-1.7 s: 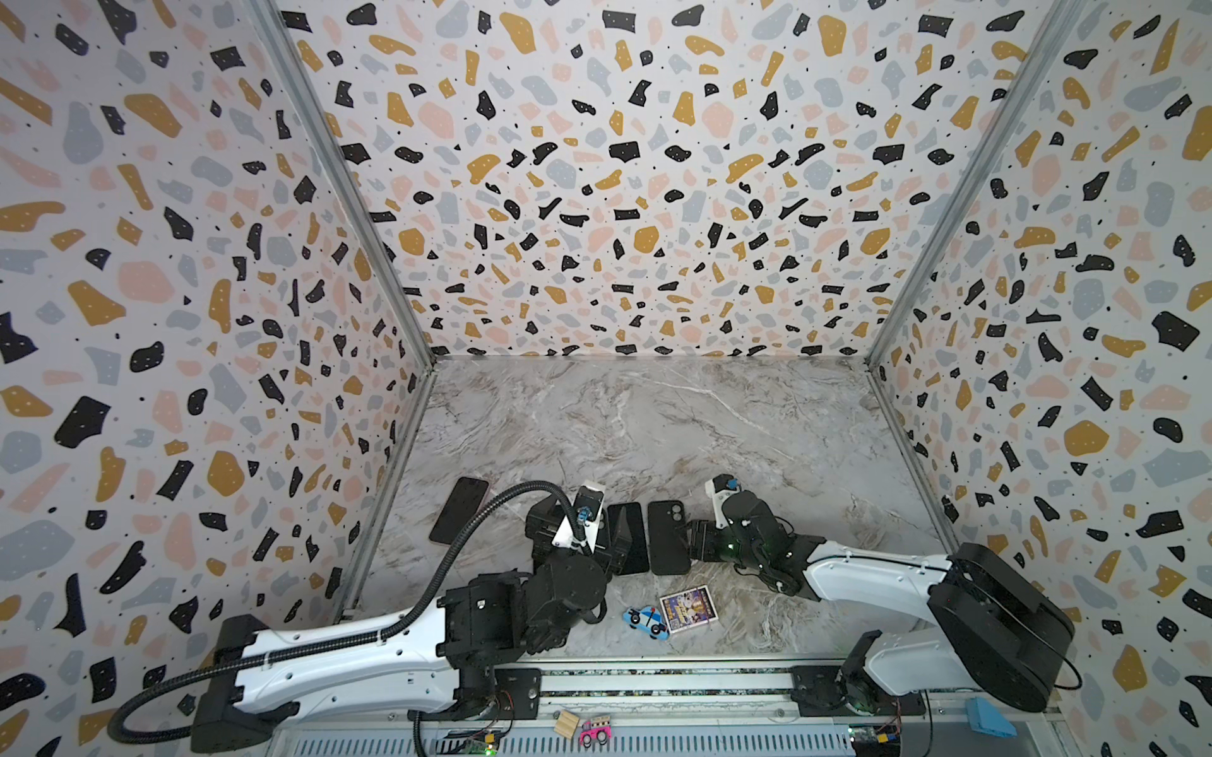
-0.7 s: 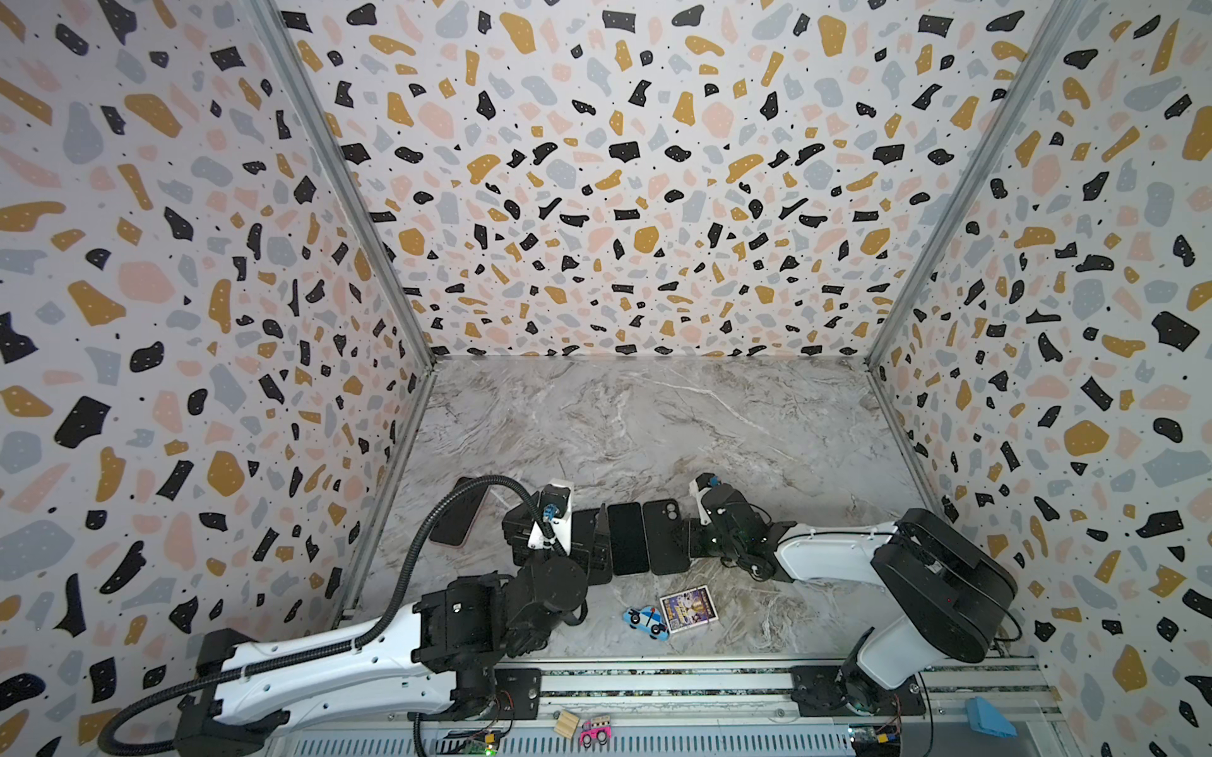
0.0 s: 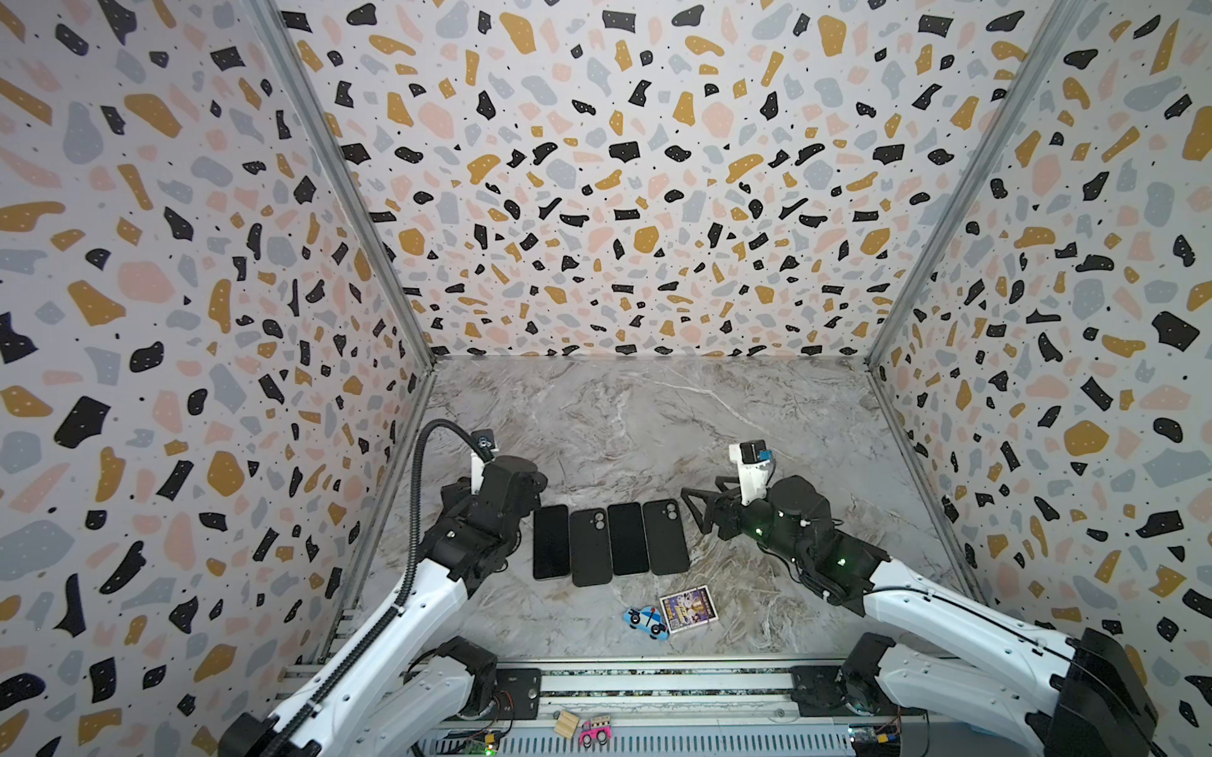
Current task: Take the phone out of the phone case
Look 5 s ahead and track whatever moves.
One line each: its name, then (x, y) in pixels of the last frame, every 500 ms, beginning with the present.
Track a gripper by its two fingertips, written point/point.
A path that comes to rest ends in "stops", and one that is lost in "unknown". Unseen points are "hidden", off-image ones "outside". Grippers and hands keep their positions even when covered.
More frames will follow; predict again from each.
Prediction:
robot's left gripper: (461, 486)/(518, 475) (449, 483)/(503, 481) (443, 505)/(494, 503) (437, 508)/(487, 509) (429, 510)/(478, 507) (418, 517)/(467, 504) (424, 518)/(469, 504) (434, 512)/(470, 500) (440, 509)/(474, 496) stops

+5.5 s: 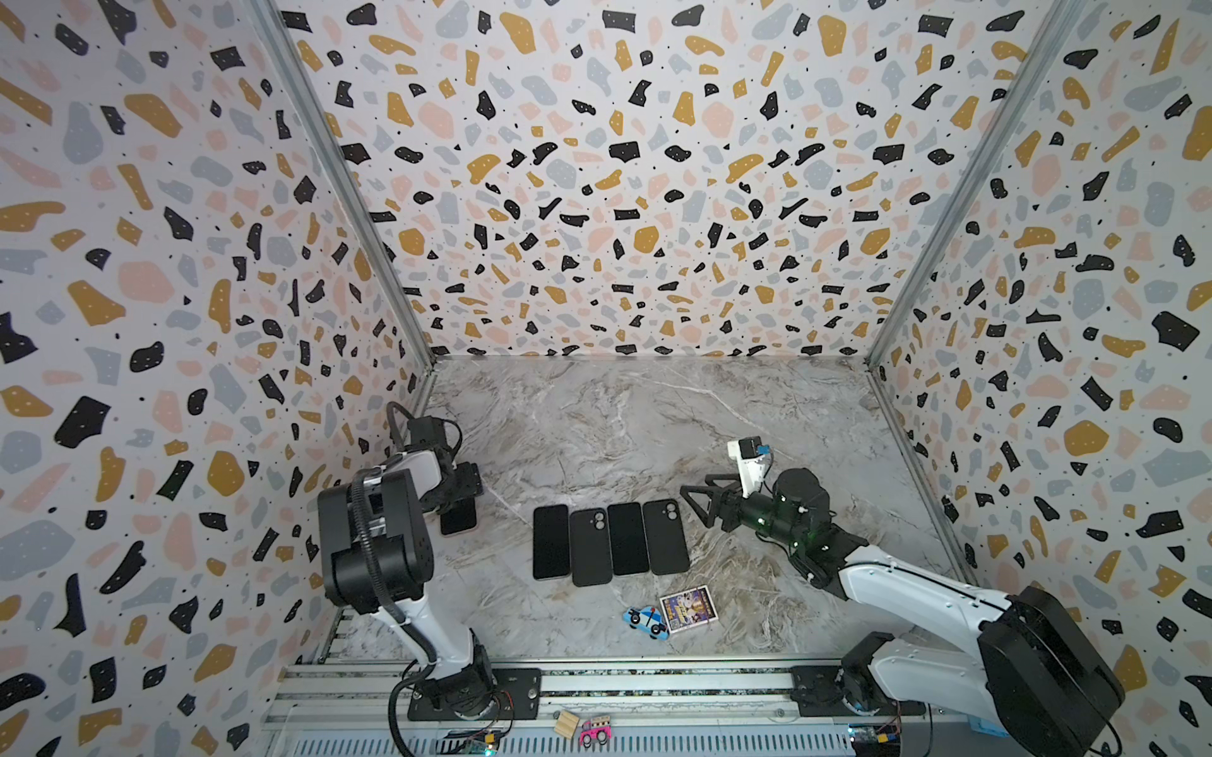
phone in pink case: (456, 502) (466, 501) (486, 500) (504, 490) (536, 488) (561, 480) (570, 482) (584, 478) (655, 445) (671, 456) (676, 469)
robot's left gripper: (442, 502)/(477, 491) (450, 500)/(484, 489) (475, 502)/(505, 487) (491, 490)/(519, 474) (524, 484)/(551, 471) (553, 476)/(580, 463) (556, 481)/(581, 467) (559, 478)/(588, 462) (597, 448)/(620, 454) (663, 453)/(675, 472) (671, 458)/(677, 477)
robot's right gripper: (682, 490)/(705, 479) (682, 490)/(703, 480) (651, 504)/(668, 489) (595, 507)/(610, 493) (564, 508)/(580, 500) (566, 508)/(579, 503) (572, 501)/(576, 500) (582, 498)/(585, 497) (664, 467)/(667, 466) (691, 479)/(692, 476) (691, 491)/(691, 489)

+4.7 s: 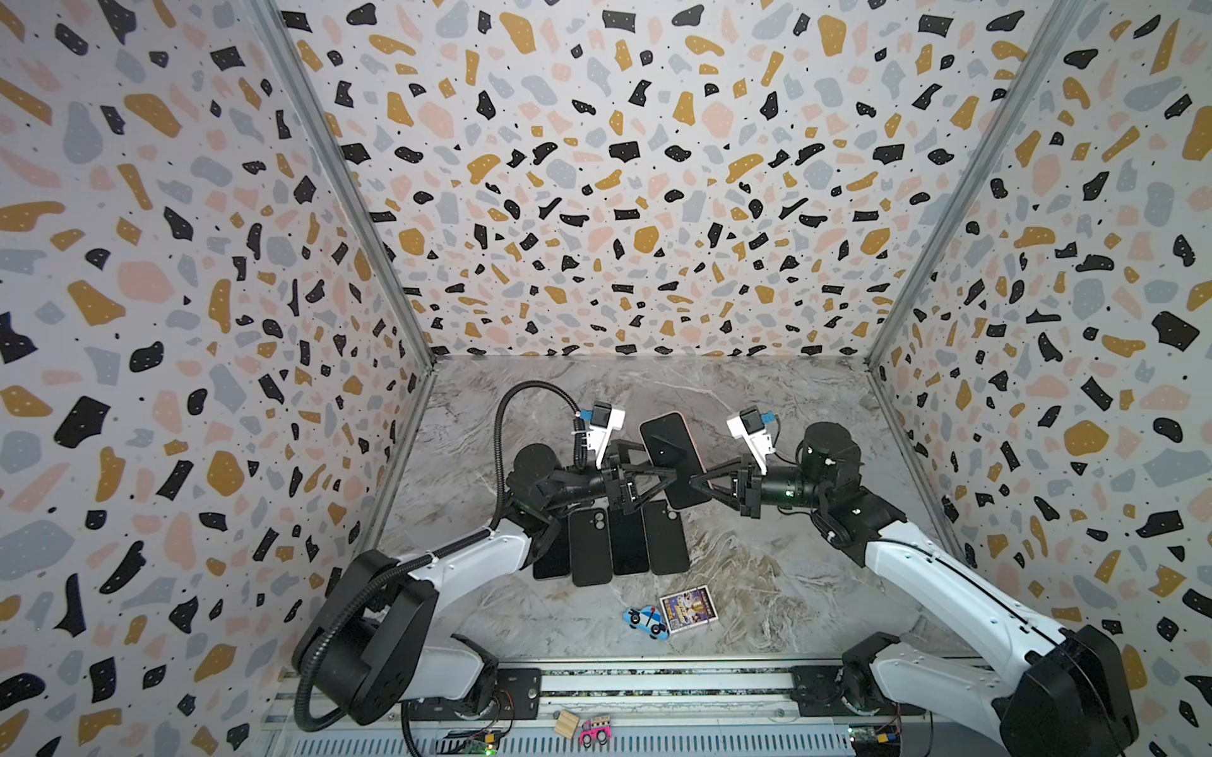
phone in pink case: (676, 460) (676, 474) (676, 482) (674, 481) (650, 445) (645, 439) (643, 443) (642, 447) stops
robot's left gripper: (666, 455)/(676, 477) (672, 462)/(677, 478) (673, 470)/(676, 480) (673, 476)/(674, 479) (649, 434)/(650, 435) (639, 434)/(639, 434) (634, 439)/(634, 438) stops
robot's right gripper: (691, 483)/(692, 480) (692, 496)/(693, 493) (693, 504)/(693, 501) (694, 506)/(693, 498) (709, 512)/(710, 490) (697, 517)/(697, 491) (693, 505)/(690, 482) (681, 498)/(679, 484) stops

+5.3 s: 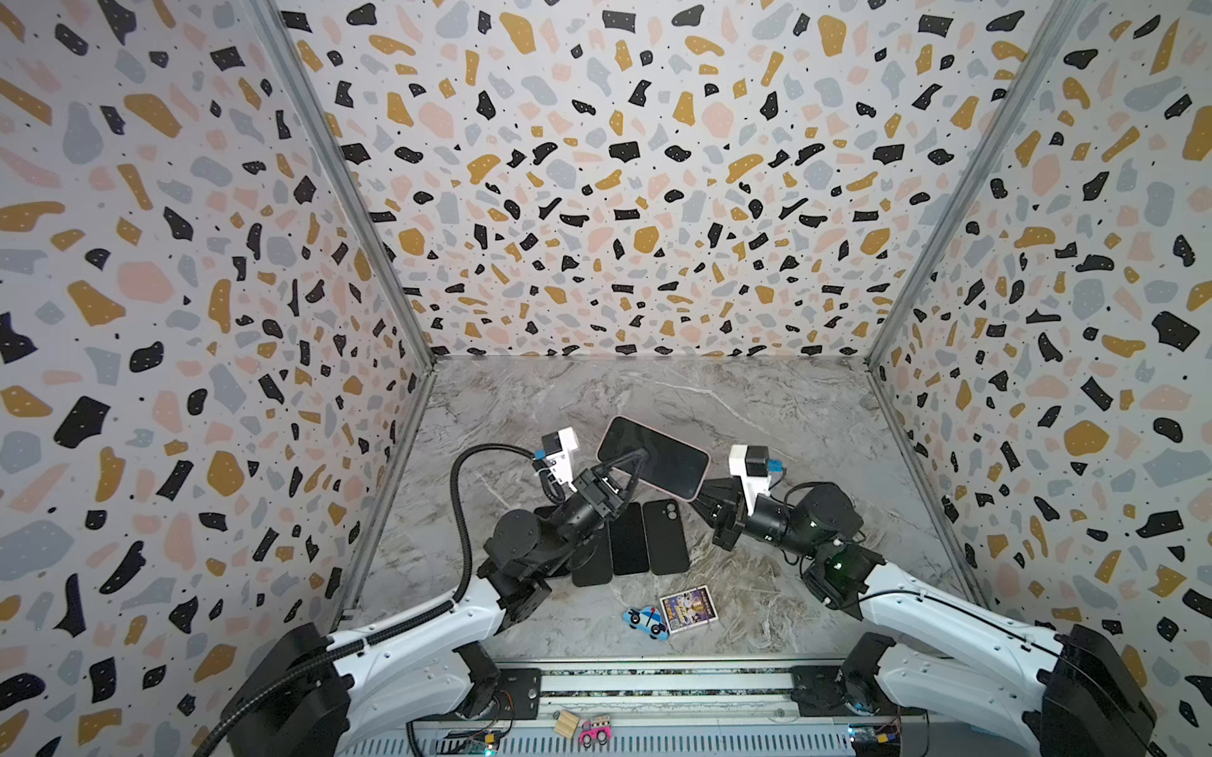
robot's right gripper: (676, 485)/(676, 484) (694, 508)/(703, 489) (704, 527)/(705, 498) (698, 522)/(695, 495) (691, 508)/(690, 501) (692, 509)/(692, 502) (685, 501)/(686, 500) (706, 525)/(716, 498) (705, 526)/(712, 497) (701, 520)/(705, 499) (698, 516)/(699, 510)

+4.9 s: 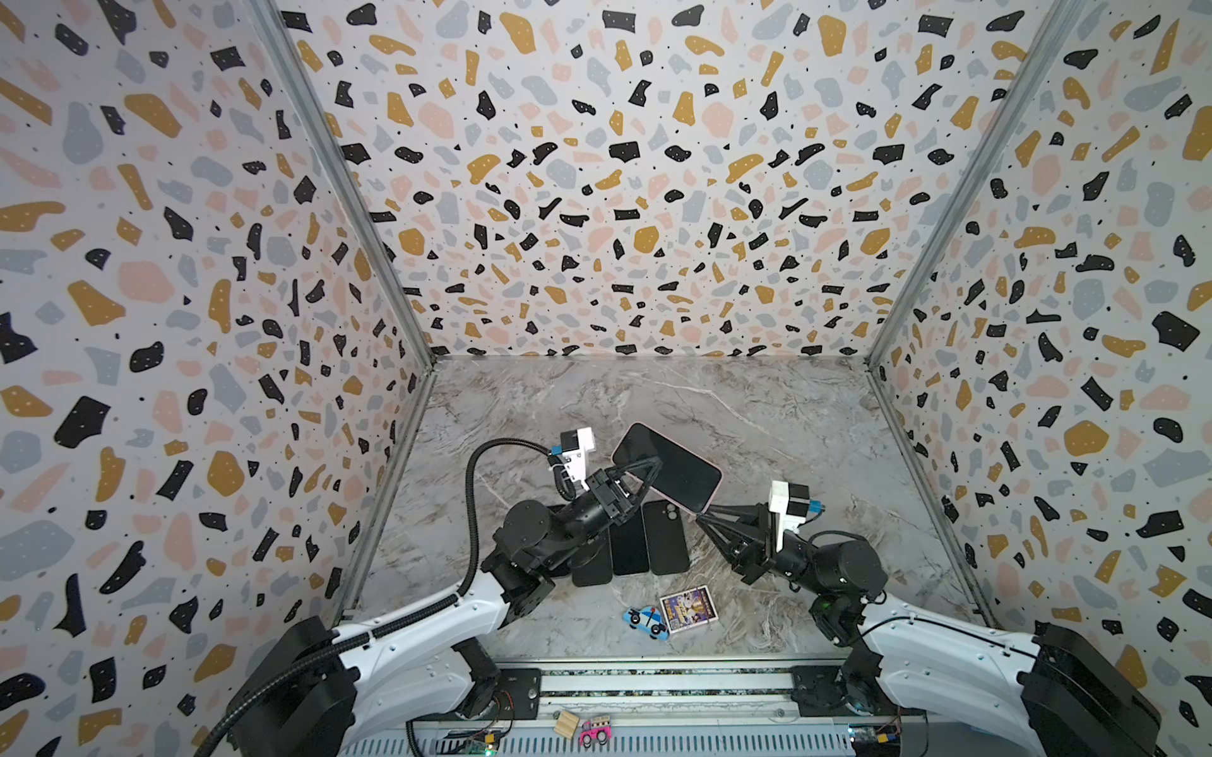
phone in pink case: (667, 469) (670, 473) (671, 474) (668, 467) (664, 461) (675, 475) (676, 472) (667, 456) (650, 496) stops
robot's left gripper: (662, 464)/(662, 463) (663, 464)/(663, 463) (666, 468)/(665, 466) (663, 465)/(663, 464) (658, 458)/(658, 456) (660, 456)/(660, 454) (675, 479)/(676, 479) (662, 448)/(664, 450) (650, 488)/(652, 491) stops
robot's right gripper: (699, 517)/(700, 508) (695, 518)/(697, 504) (697, 517)/(698, 506) (693, 514)/(694, 506) (689, 504)/(691, 496) (686, 498)/(688, 493) (716, 489)/(722, 480) (736, 501)/(746, 480) (703, 520)/(705, 497) (686, 548)/(681, 521) (681, 550)/(676, 526)

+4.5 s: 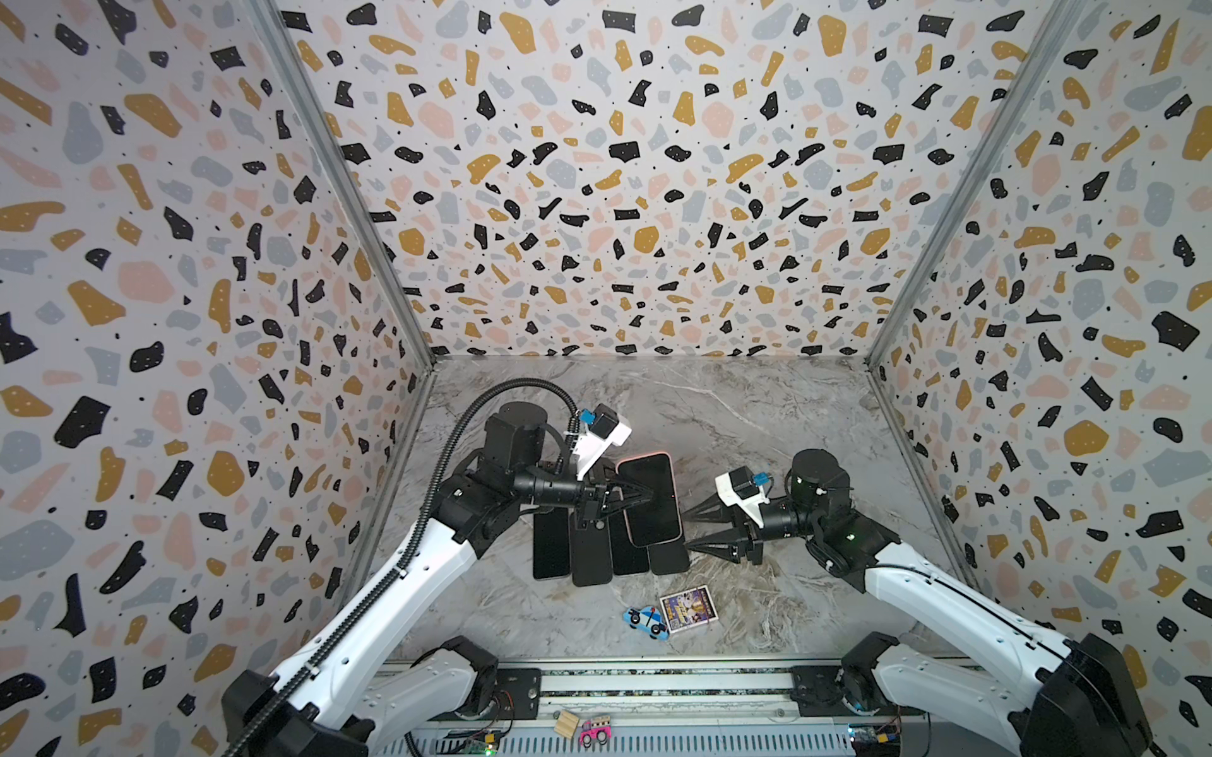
phone in pink case: (650, 500) (650, 500) (650, 500) (652, 500) (658, 499) (666, 496) (673, 494) (678, 491) (680, 487) stops
robot's left gripper: (650, 491)/(651, 495) (651, 491)/(652, 495) (651, 491)/(652, 495) (652, 489)/(653, 492) (663, 483)/(664, 486) (679, 477)/(679, 479) (692, 478)/(692, 480) (696, 475)/(697, 477) (699, 476)/(700, 478) (698, 468)/(699, 469) (697, 459)/(698, 460)
robot's right gripper: (686, 548)/(681, 521) (681, 550)/(676, 526) (679, 544)/(674, 522) (677, 537)/(674, 529) (676, 544)/(673, 536) (672, 551)/(669, 542) (672, 552)/(670, 543) (673, 546)/(671, 538) (673, 547)/(672, 538) (677, 539)/(676, 530) (676, 526)/(676, 520)

